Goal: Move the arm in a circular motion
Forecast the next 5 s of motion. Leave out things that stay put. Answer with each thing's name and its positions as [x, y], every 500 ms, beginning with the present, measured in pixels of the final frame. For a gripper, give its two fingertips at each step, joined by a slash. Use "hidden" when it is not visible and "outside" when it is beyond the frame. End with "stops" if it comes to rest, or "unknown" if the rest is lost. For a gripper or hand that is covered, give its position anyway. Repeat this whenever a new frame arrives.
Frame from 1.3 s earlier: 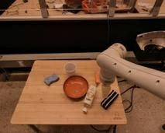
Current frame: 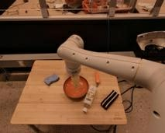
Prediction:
robot's right gripper: [76, 88]/[72, 72] [75, 78]/[69, 64] [75, 72]/[69, 59] [80, 71]/[75, 58] [87, 72]/[82, 59] [94, 74]/[90, 60] [101, 76]/[97, 61] [108, 79]/[105, 64] [113, 89]/[110, 72] [105, 98]/[102, 78] [93, 100]/[89, 80]

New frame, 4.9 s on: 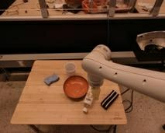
robot's right gripper: [95, 100]/[92, 80] [84, 91]/[79, 73] [83, 77]/[77, 62] [86, 71]/[80, 56] [83, 69]/[77, 56] [83, 69]/[77, 55] [98, 73]/[94, 58] [117, 84]/[114, 68] [124, 100]/[121, 80] [109, 105]/[107, 84] [89, 106]/[85, 85]

